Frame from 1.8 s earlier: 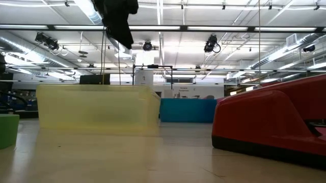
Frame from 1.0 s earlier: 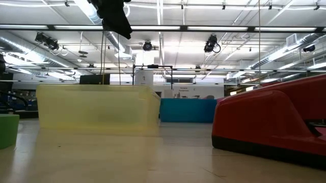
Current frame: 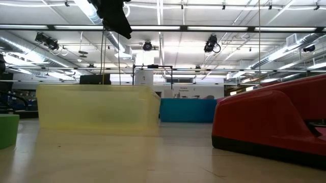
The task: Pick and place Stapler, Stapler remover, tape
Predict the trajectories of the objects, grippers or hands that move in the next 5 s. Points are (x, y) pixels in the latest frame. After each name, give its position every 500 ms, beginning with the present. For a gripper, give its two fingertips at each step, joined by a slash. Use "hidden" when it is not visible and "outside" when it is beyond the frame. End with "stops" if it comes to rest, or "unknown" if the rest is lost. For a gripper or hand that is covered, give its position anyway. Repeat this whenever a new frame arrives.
red stapler: (280, 121) (280, 121) (280, 121) (280, 121) (280, 121) (280, 120) (280, 119) (263, 58) (217, 42) (198, 55) (186, 71)
robot's left gripper: (130, 38)/(130, 32) (130, 37)/(130, 33) (130, 37)/(130, 33) (130, 37)/(130, 33) (130, 37)/(131, 33) (130, 37)/(131, 33) (130, 37)/(131, 33) (135, 28)/(136, 23) (139, 16)/(140, 10) (139, 16)/(140, 10) (141, 14)/(142, 7)
robot's right gripper: outside outside outside/(266, 33) (307, 61)/(298, 88) (309, 116)/(296, 120) (314, 115)/(300, 120) (315, 113)/(303, 118) (236, 53)/(242, 68) (189, 30)/(199, 41) (186, 54)/(194, 59) (179, 62)/(187, 66)

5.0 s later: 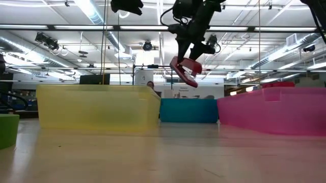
red stapler: (186, 71) (186, 81) (187, 94) (187, 98) hidden hidden hidden hidden hidden hidden hidden
robot's left gripper: (141, 14)/(142, 7) (143, 13)/(144, 6) (143, 13)/(144, 6) (143, 13)/(144, 6) (143, 13)/(144, 6) (142, 14)/(143, 7) (134, 28)/(136, 24) (132, 41)/(133, 40) (130, 61)/(129, 59) (122, 78)/(120, 78) (120, 94)/(116, 96)
robot's right gripper: (179, 62)/(187, 66) (180, 70)/(187, 73) (183, 88)/(190, 90) (183, 93)/(191, 95) (179, 91)/(189, 95) (176, 59)/(184, 65) (182, 18)/(186, 28) (184, 13)/(187, 21) (185, 16)/(186, 20) (186, 18)/(187, 20) (186, 19)/(187, 20)

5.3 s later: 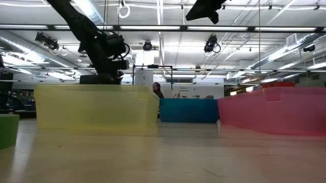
gray staple remover: hidden hidden hidden hidden hidden hidden hidden hidden (160, 52) (173, 23) (183, 1)
robot's left gripper: (123, 98)/(119, 100) (121, 108)/(117, 111) (121, 109)/(118, 111) (121, 110)/(119, 111) (121, 110)/(119, 111) (120, 111)/(120, 111) (123, 105)/(123, 105) (141, 78)/(141, 78) (161, 45)/(161, 45) (175, 5)/(175, 5) outside
robot's right gripper: (186, 19)/(187, 20) (187, 19)/(187, 20) (187, 19)/(187, 20) (187, 19)/(187, 20) (187, 19)/(187, 20) (187, 19)/(187, 20) (187, 19)/(187, 20) (187, 19)/(187, 20) (192, 14)/(193, 14) (200, 2)/(201, 3) outside/(199, 1)

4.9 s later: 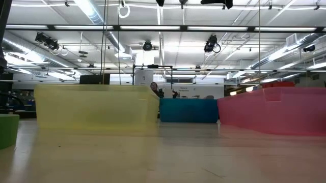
gray staple remover: (183, 1) hidden hidden hidden hidden hidden (200, 6) (223, 25) (253, 67) hidden hidden
robot's right gripper: outside/(200, 3) outside outside/(193, 2) outside outside outside (203, 2)/(203, 2) (230, 25)/(230, 25) (257, 62)/(257, 62) (283, 89)/(283, 89) (284, 92)/(284, 95)

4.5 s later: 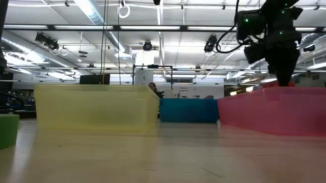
robot's left gripper: outside outside outside (149, 29)/(151, 24) (131, 57)/(134, 54) (116, 82)/(123, 80) (105, 96)/(115, 94) (100, 103)/(110, 103) (95, 113)/(104, 114) (98, 115)/(105, 117) (100, 116)/(103, 116)
robot's right gripper: (283, 89)/(283, 89) (284, 92)/(284, 95) (237, 55)/(237, 60) (198, 8)/(198, 14) (196, 5)/(196, 11) (196, 5)/(196, 12) (196, 7)/(196, 13) (196, 9)/(196, 15) stops

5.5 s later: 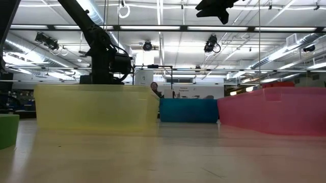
red tape roll: hidden hidden hidden (119, 69) (113, 66) (108, 71) (103, 89) (107, 100) (110, 114) (111, 116) (111, 116)
robot's left gripper: (100, 115)/(102, 116) (110, 96)/(113, 96) (123, 77)/(125, 76) (125, 65)/(127, 63) (117, 57)/(117, 54) (106, 70)/(106, 67) (101, 89)/(99, 87) (108, 91)/(105, 88) (106, 88)/(102, 83) (105, 73)/(100, 69) (95, 66)/(94, 64)

